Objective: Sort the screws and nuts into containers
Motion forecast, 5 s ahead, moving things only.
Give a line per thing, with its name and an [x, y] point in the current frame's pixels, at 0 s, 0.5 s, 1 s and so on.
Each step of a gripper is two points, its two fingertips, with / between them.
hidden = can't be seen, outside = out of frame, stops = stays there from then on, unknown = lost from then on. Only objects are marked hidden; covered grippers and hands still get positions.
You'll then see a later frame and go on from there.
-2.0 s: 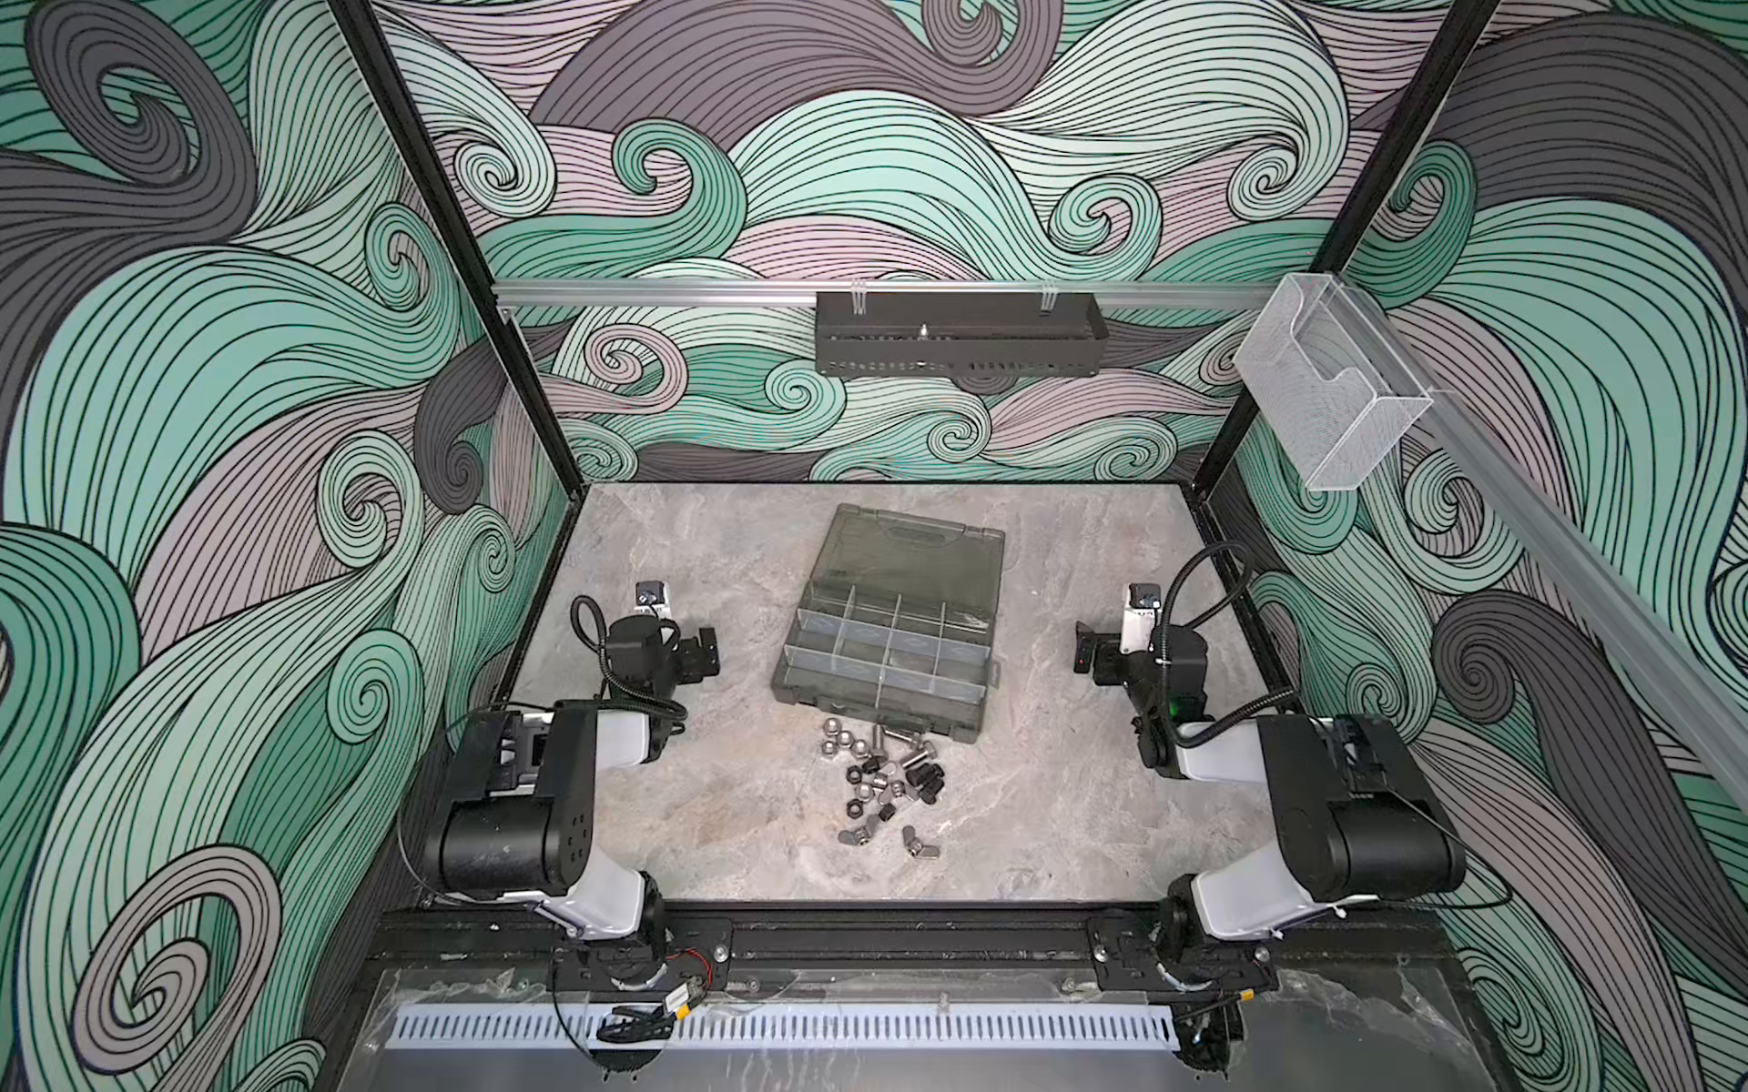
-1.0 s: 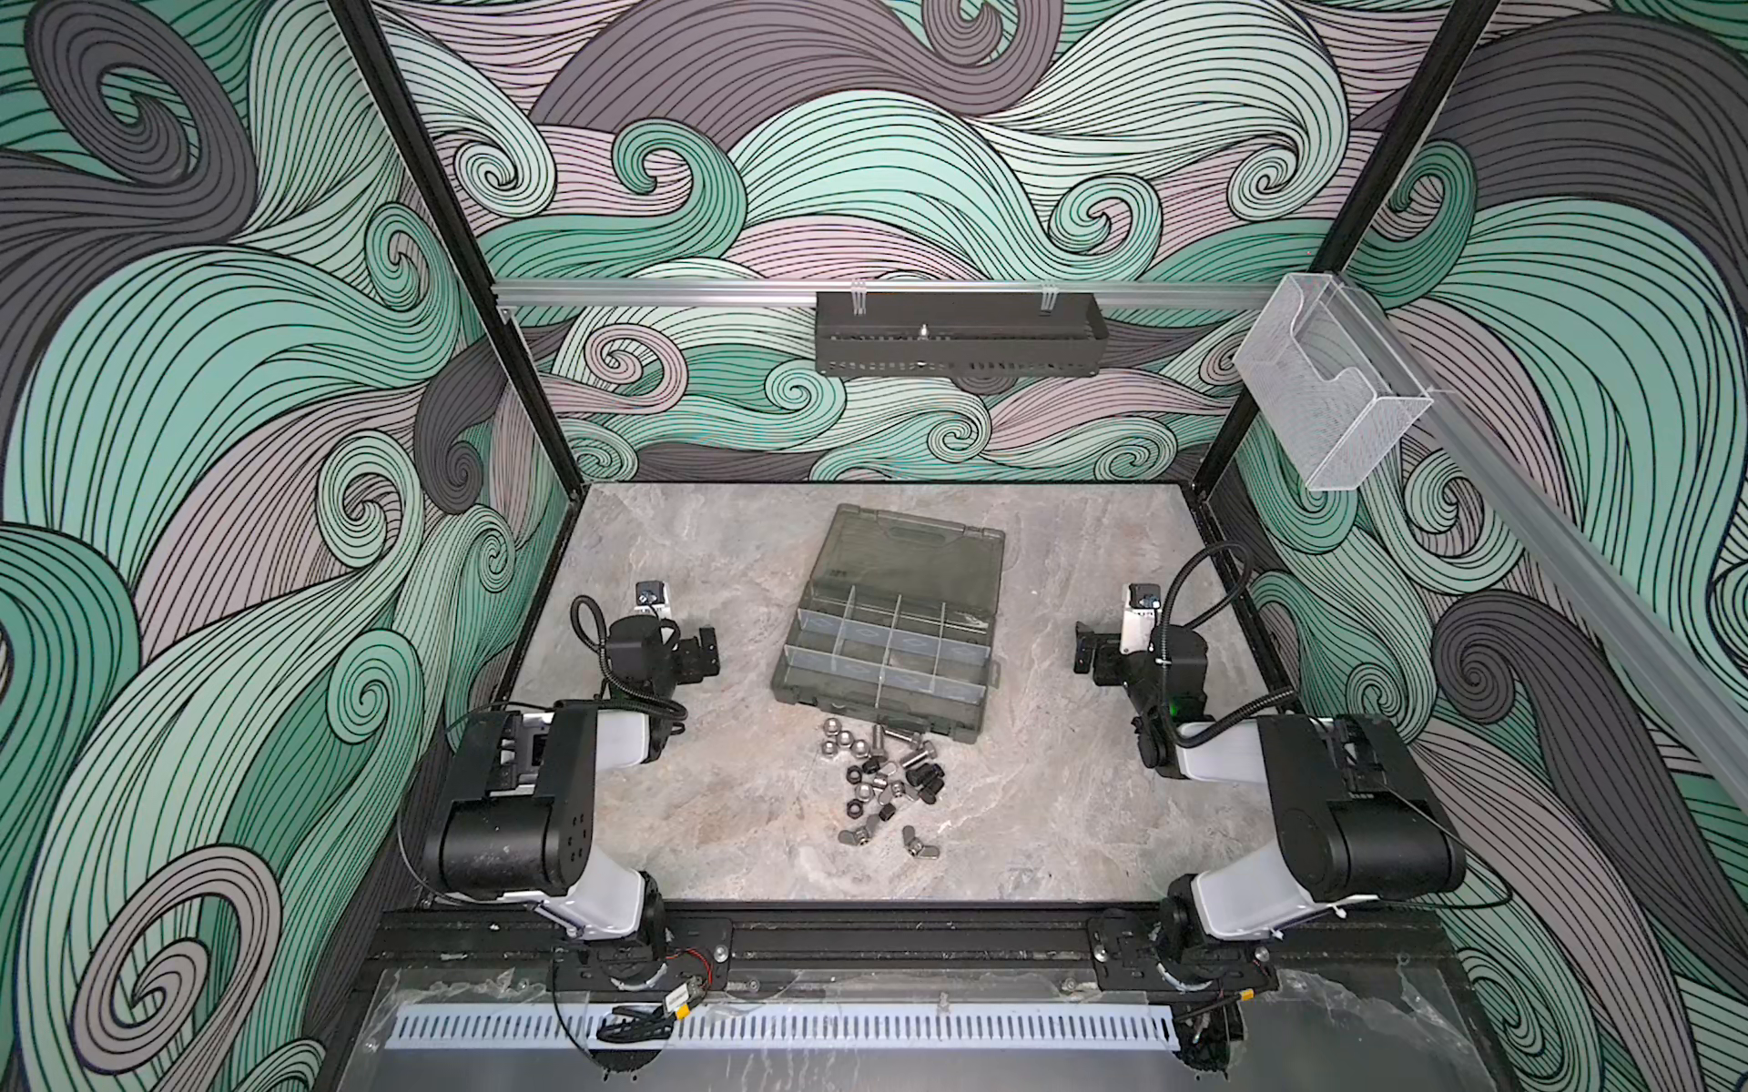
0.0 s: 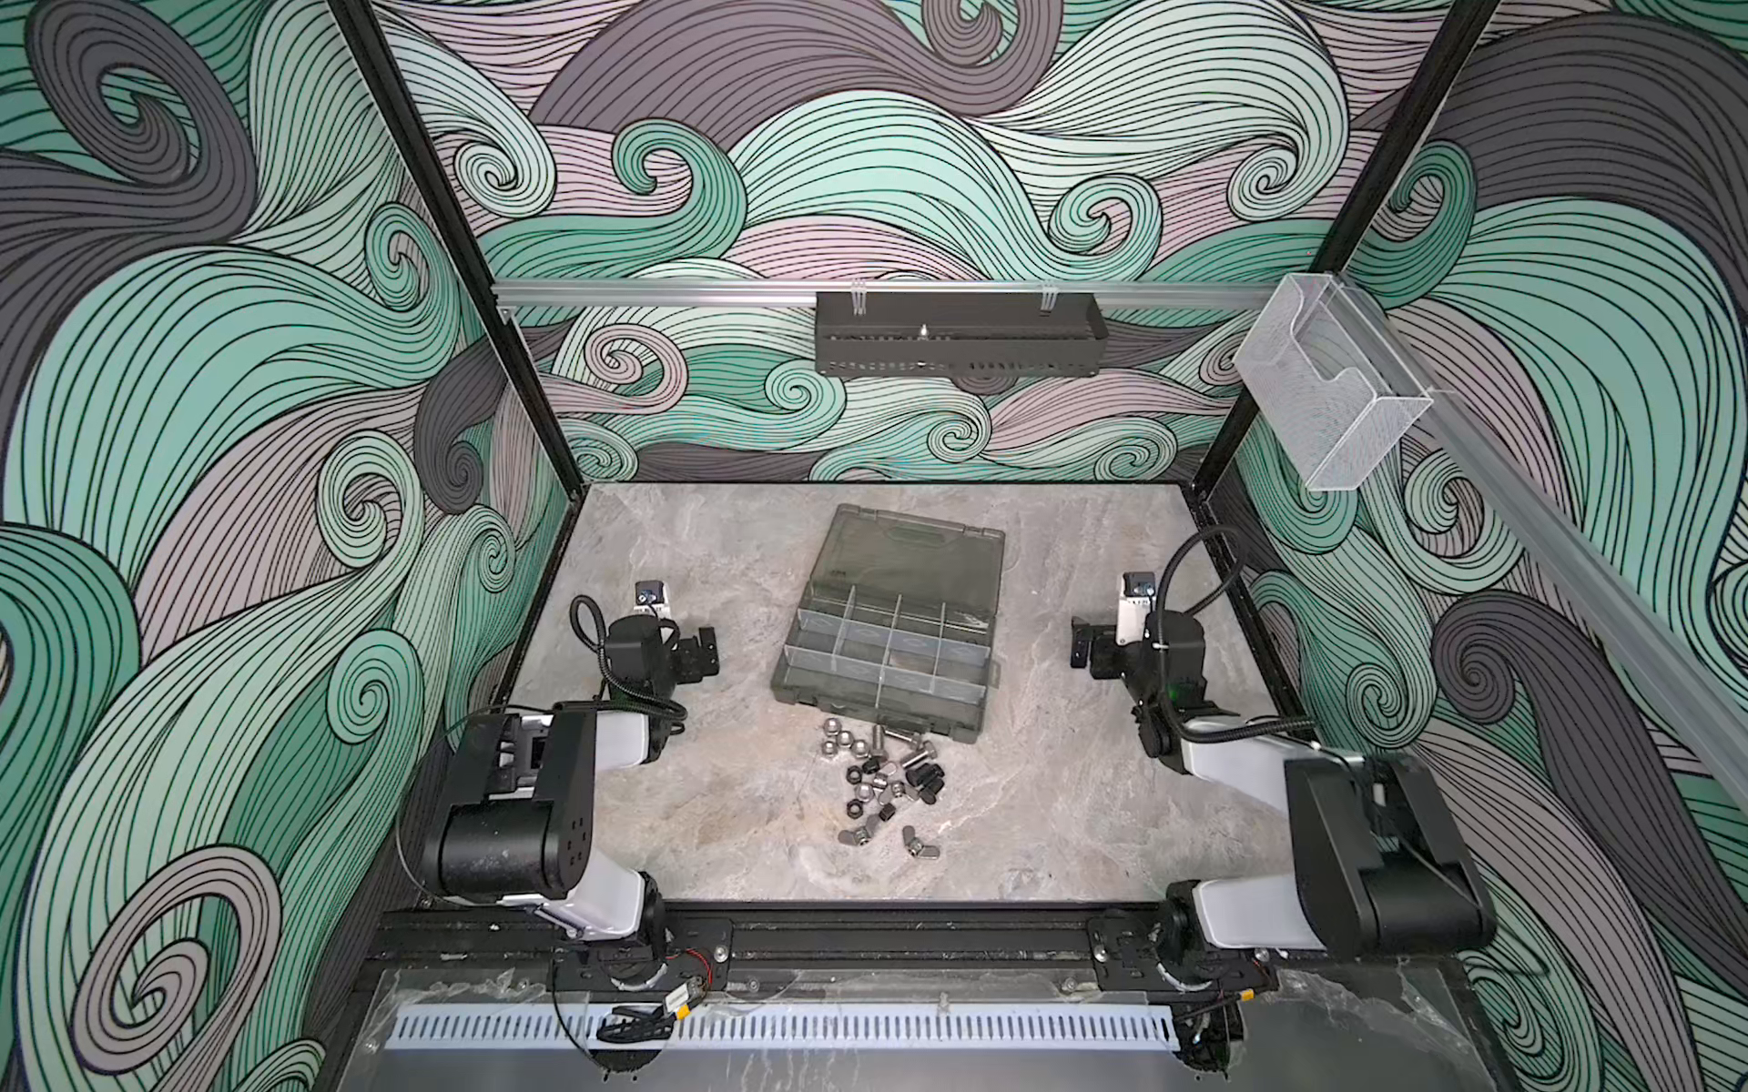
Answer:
robot's left gripper: [643, 634]/[707, 629] [642, 618]/[706, 598] [697, 707]/[755, 690] [739, 747]/[792, 734] [771, 759]/[814, 750] [806, 753]/[841, 751] [811, 751]/[840, 754] [814, 751]/[839, 756] [820, 747]/[834, 751] [819, 734]/[834, 738] [845, 676]/[859, 679]
robot's right gripper: [1074, 618]/[1140, 615] [1046, 628]/[1111, 623] [1017, 699]/[1080, 693] [1005, 723]/[1067, 714] [1011, 742]/[1073, 735] [1014, 751]/[1076, 744] stops

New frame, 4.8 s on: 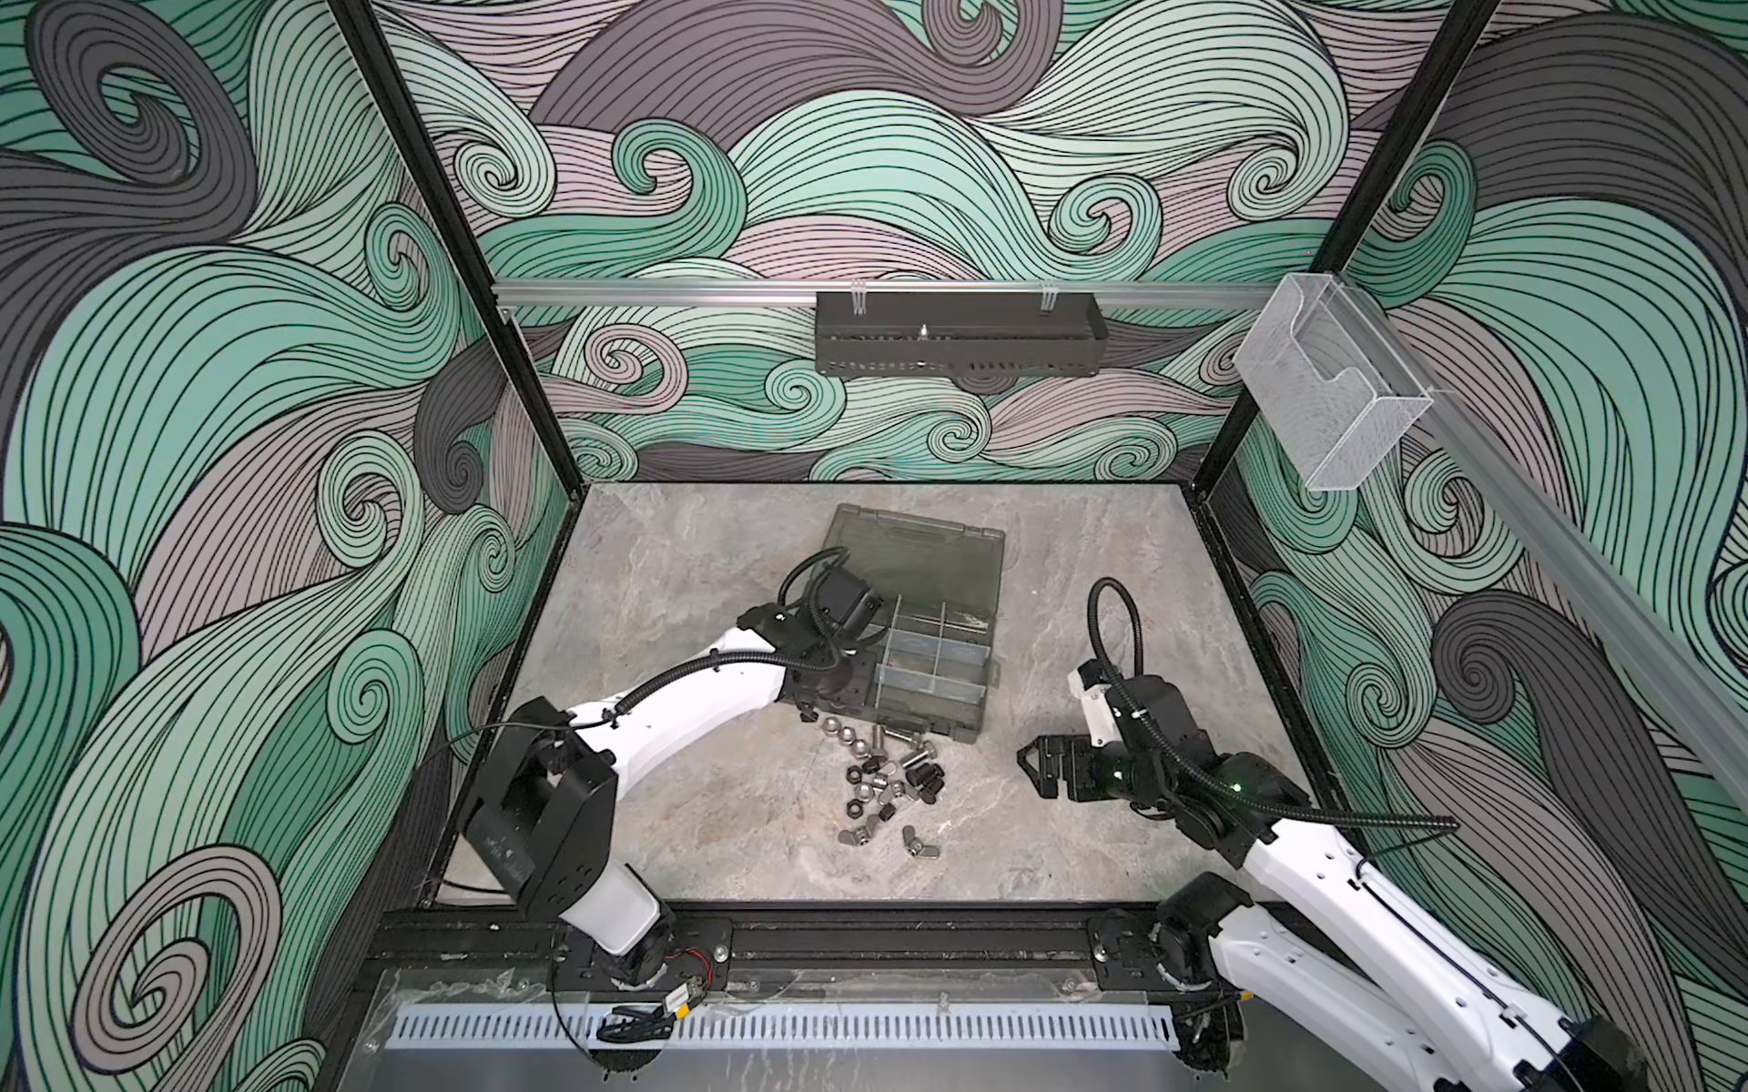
robot's left gripper: [841, 678]/[855, 682] [838, 681]/[862, 687] [819, 670]/[863, 678] [761, 697]/[830, 704] [764, 737]/[826, 743] [784, 731]/[839, 736] [797, 721]/[845, 720] [797, 725]/[836, 724] [804, 725]/[823, 725] [800, 727]/[818, 727] [828, 665]/[847, 666]

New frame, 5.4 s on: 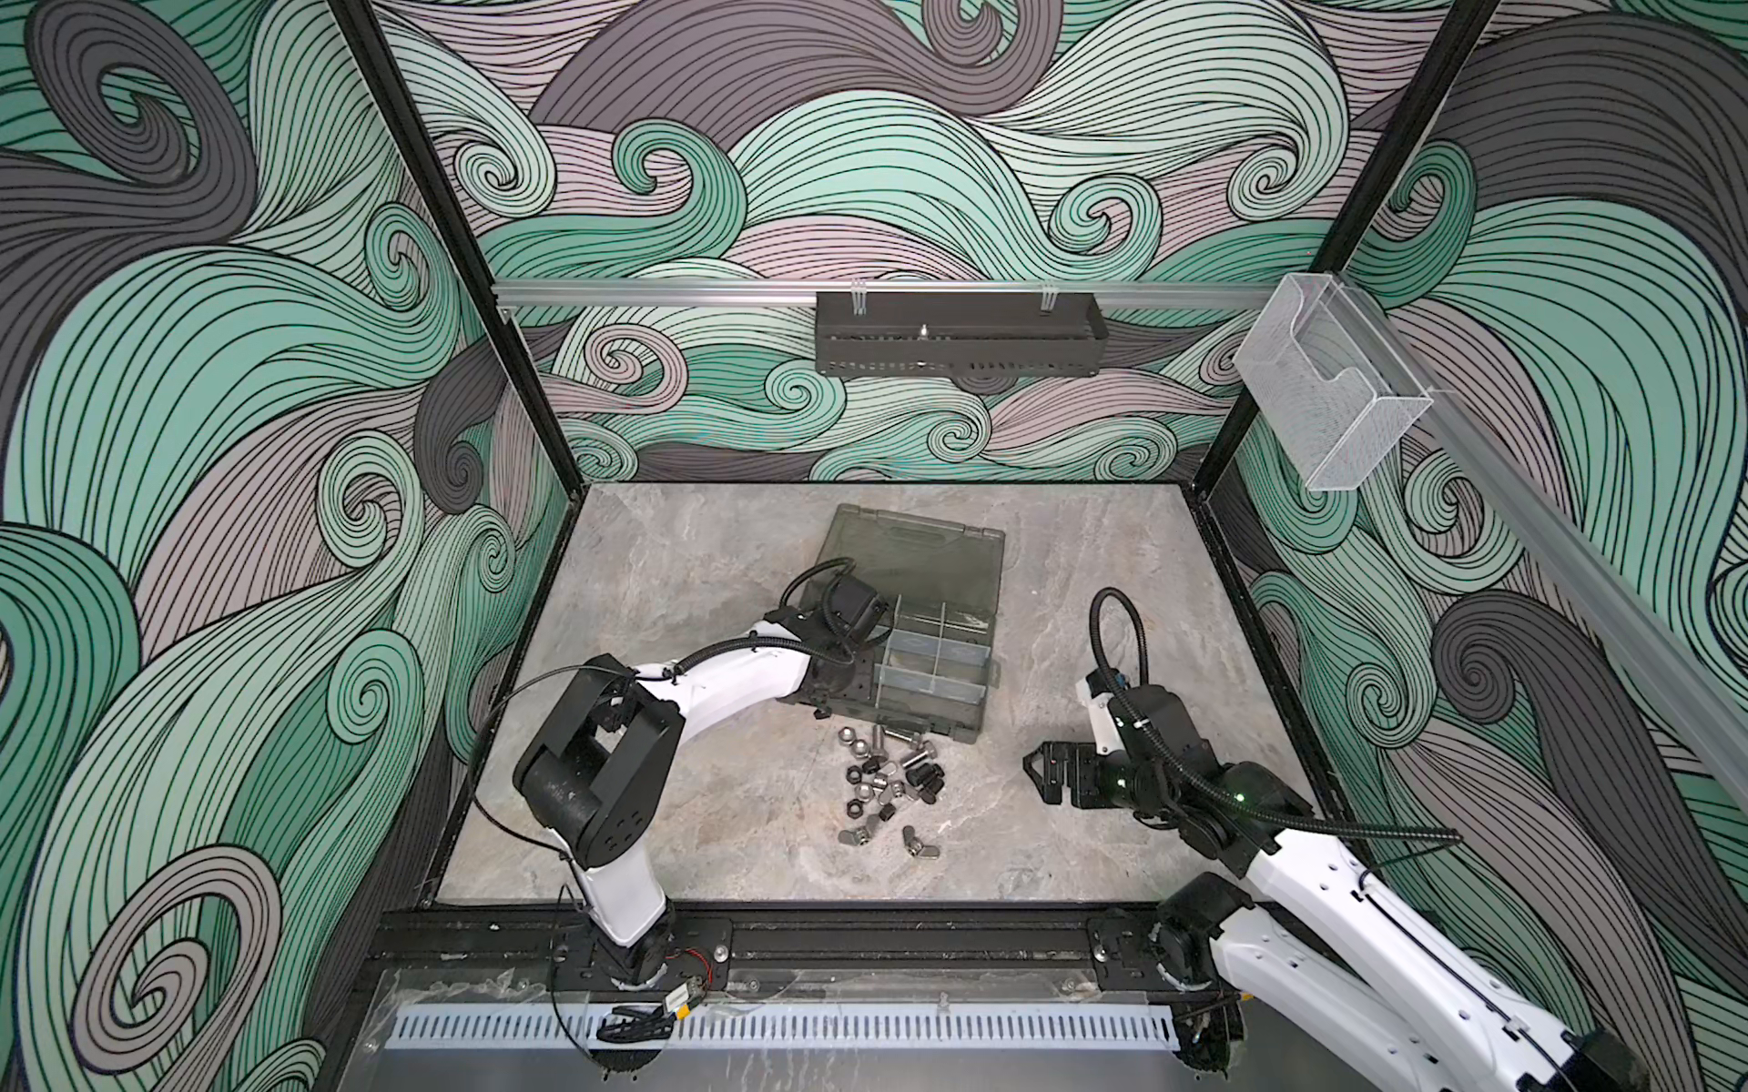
robot's left gripper: [832, 679]/[855, 682] [826, 674]/[859, 677] [800, 700]/[835, 701] [794, 737]/[831, 735] [810, 743]/[847, 740] [824, 732]/[860, 729] [829, 735]/[856, 733] [821, 742]/[839, 740] [815, 730]/[833, 728] [841, 675]/[860, 676] [830, 680]/[862, 682]

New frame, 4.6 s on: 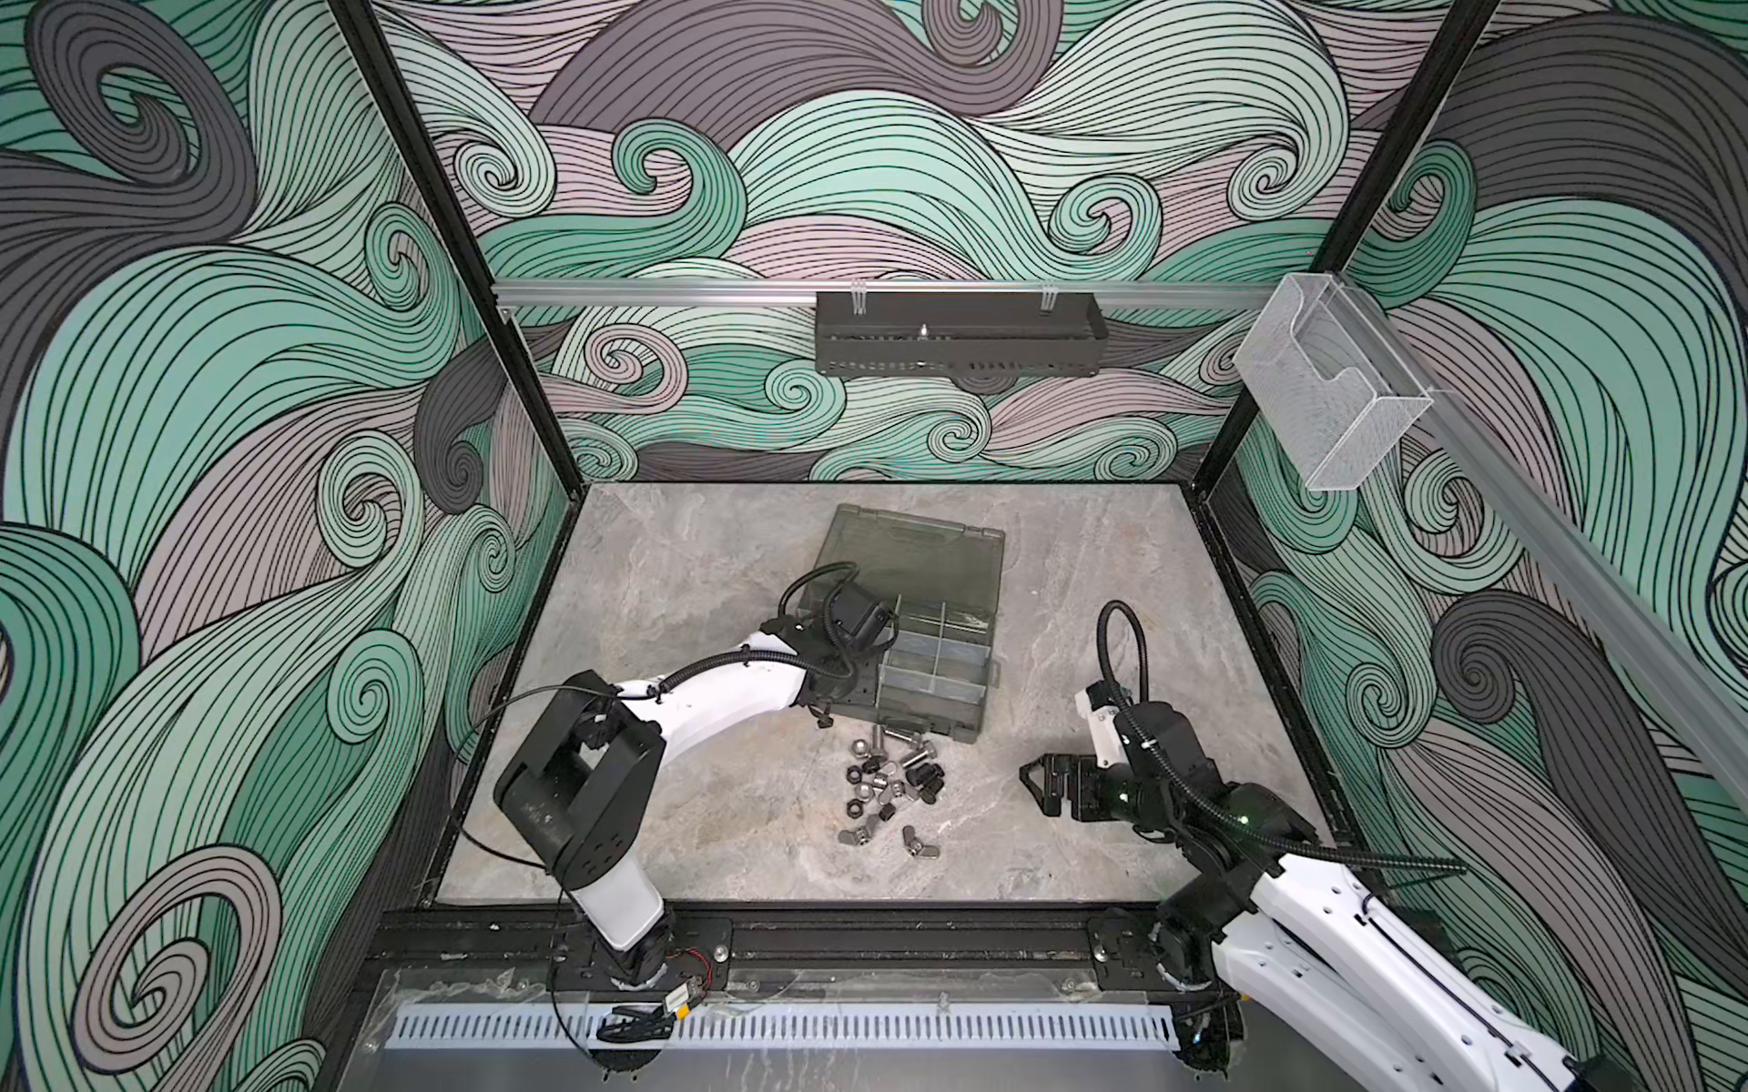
robot's left gripper: [839, 681]/[857, 682] [830, 681]/[863, 682] [827, 693]/[859, 693] [812, 734]/[846, 733] [823, 748]/[858, 749] [837, 746]/[871, 747] [845, 745]/[875, 746] [845, 746]/[864, 747] [840, 749]/[864, 752] [843, 753]/[861, 756] [857, 704]/[875, 707]

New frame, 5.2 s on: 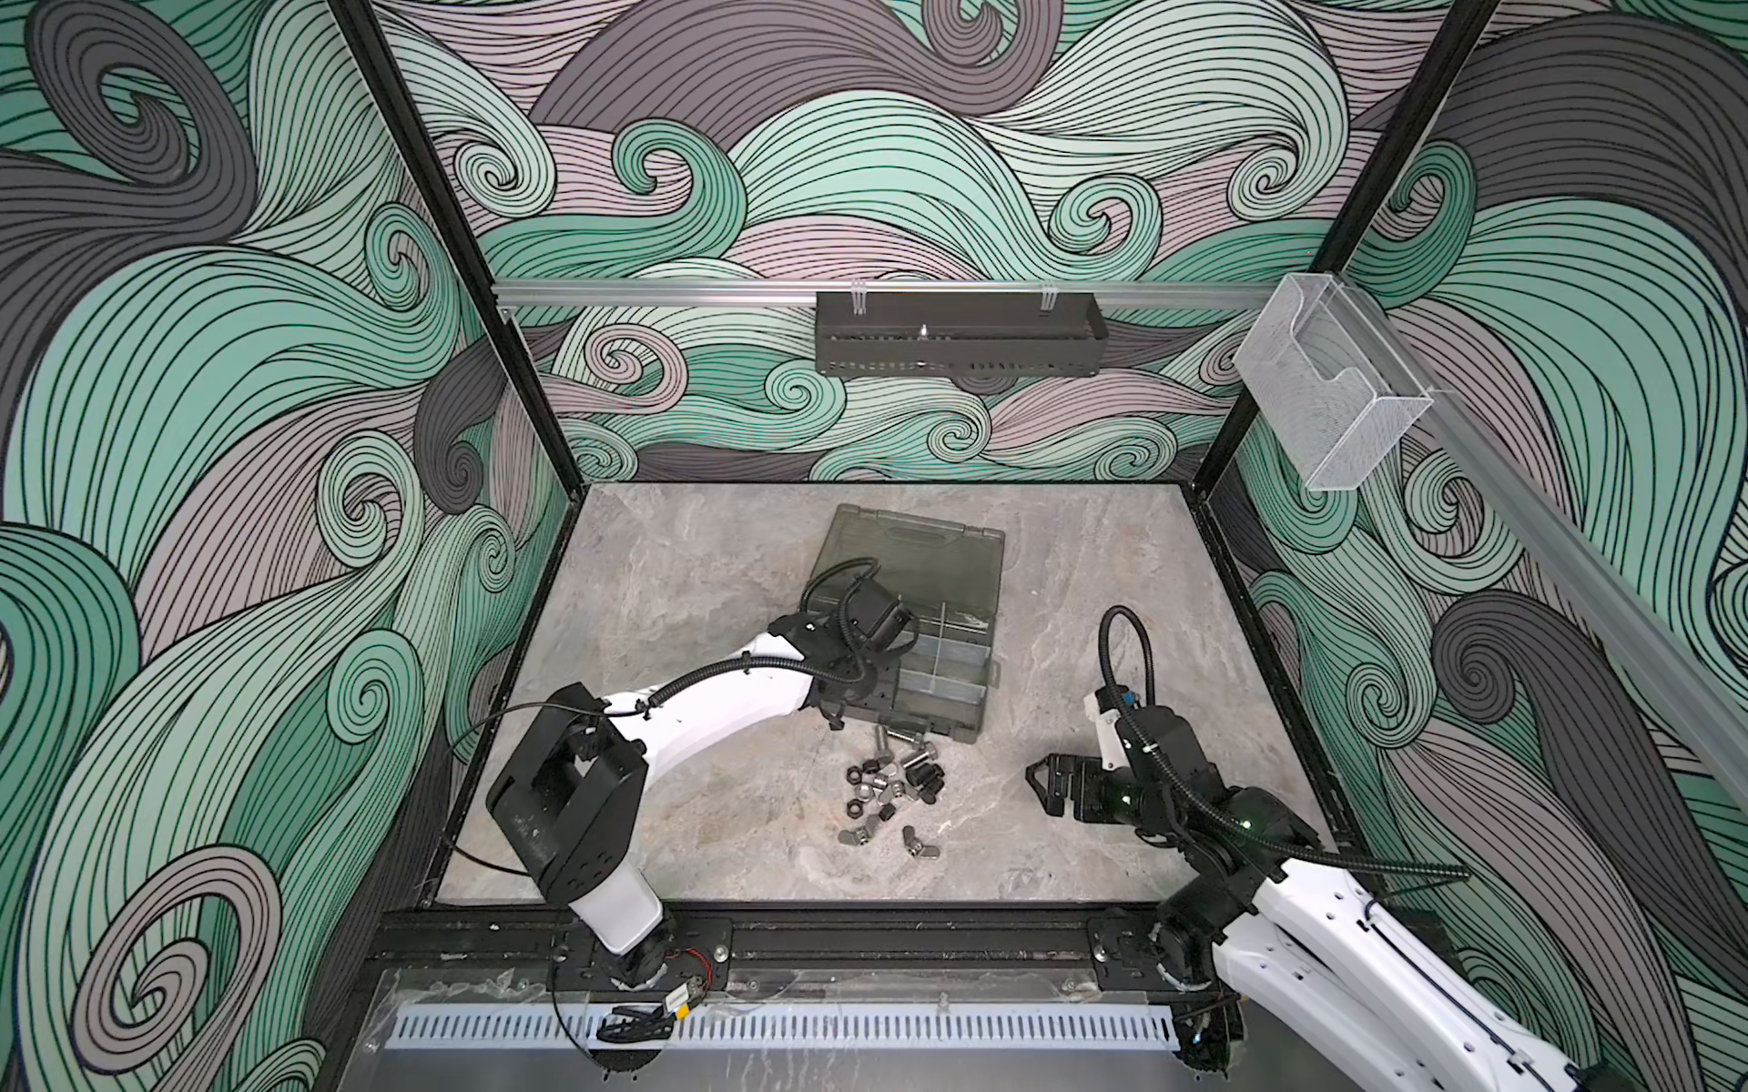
robot's left gripper: [862, 683]/[880, 686] [846, 679]/[873, 683] [839, 683]/[870, 687] [822, 717]/[853, 720] [836, 757]/[868, 763] [843, 788]/[874, 796] [840, 799]/[869, 807] [851, 788]/[876, 796] [855, 787]/[874, 794] [851, 783]/[868, 789] [860, 700]/[877, 704]

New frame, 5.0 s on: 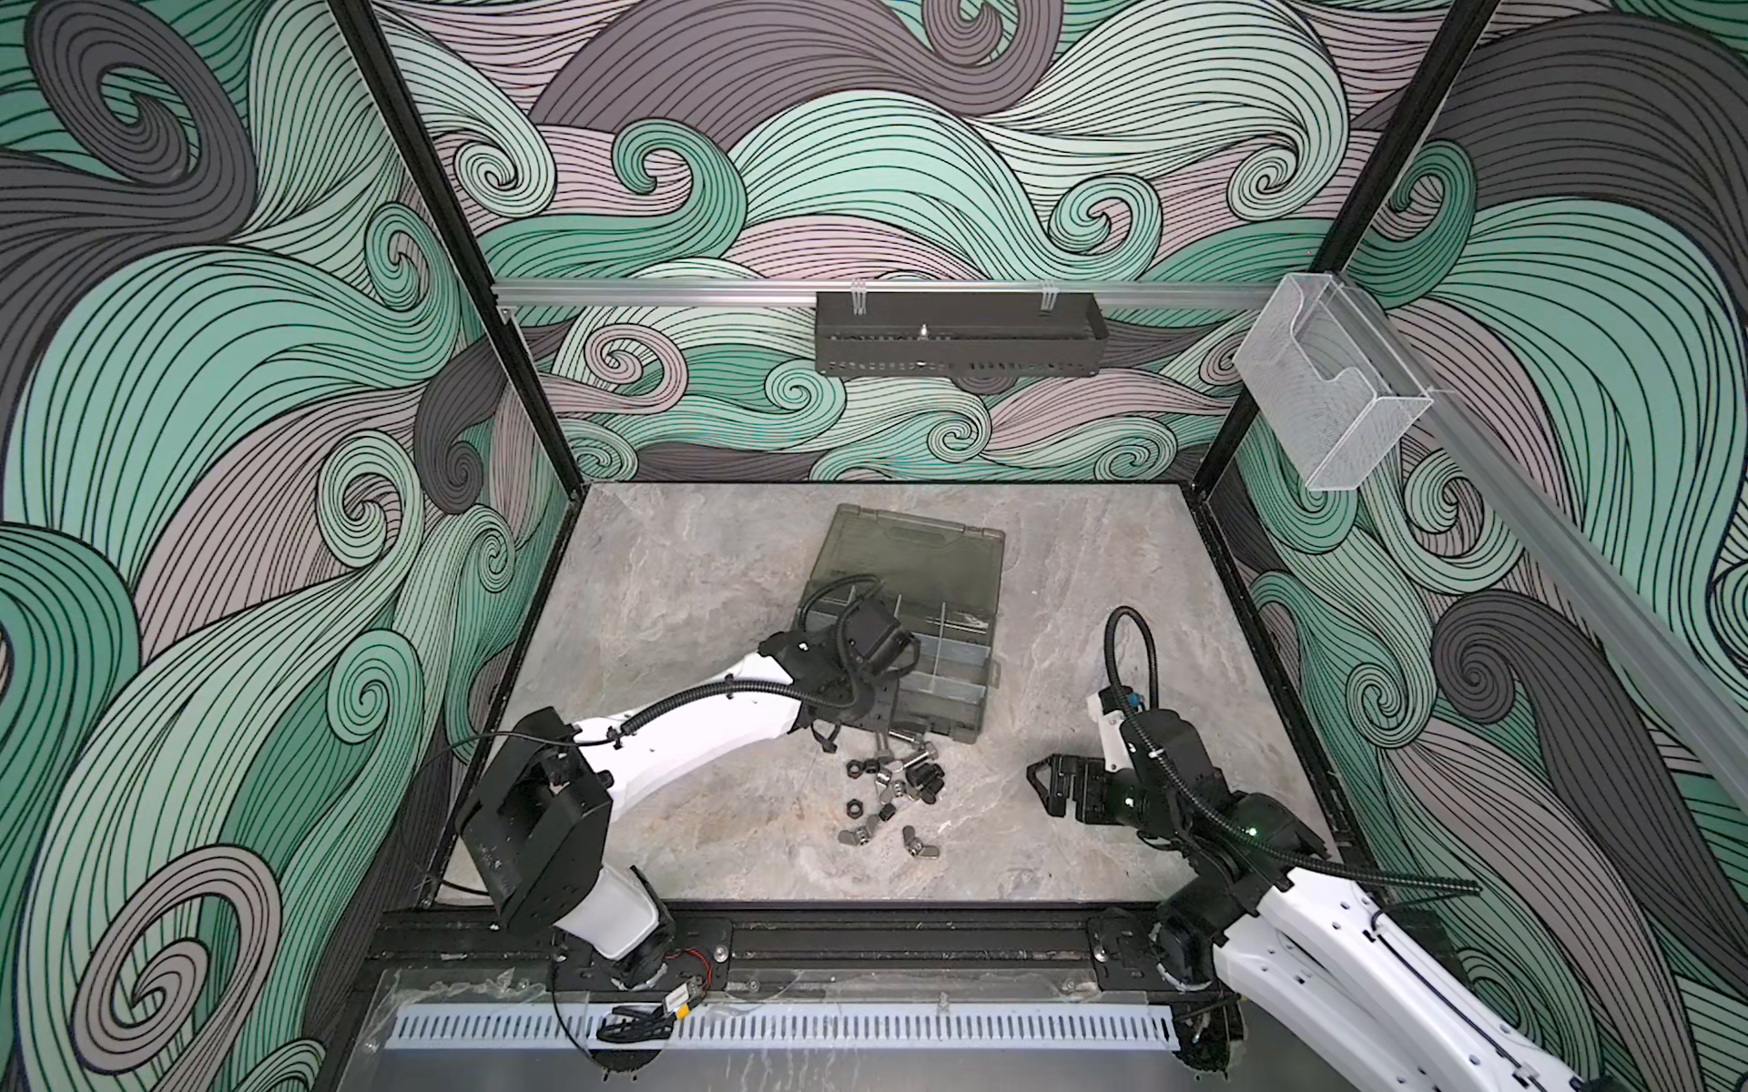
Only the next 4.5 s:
robot's left gripper: [860, 700]/[877, 704] [841, 677]/[859, 681] [832, 668]/[867, 674] [791, 677]/[839, 682] [749, 700]/[810, 703] [732, 709]/[797, 708] [728, 718]/[793, 713] [722, 728]/[786, 721] stops
robot's right gripper: [1030, 773]/[1091, 777] [1030, 773]/[1091, 777] [1028, 775]/[1089, 778] [1027, 777]/[1088, 780] [999, 792]/[1055, 776] [961, 807]/[1008, 779] [936, 777]/[971, 757] [916, 829]/[943, 802] [911, 859]/[930, 835] [910, 851]/[919, 840]

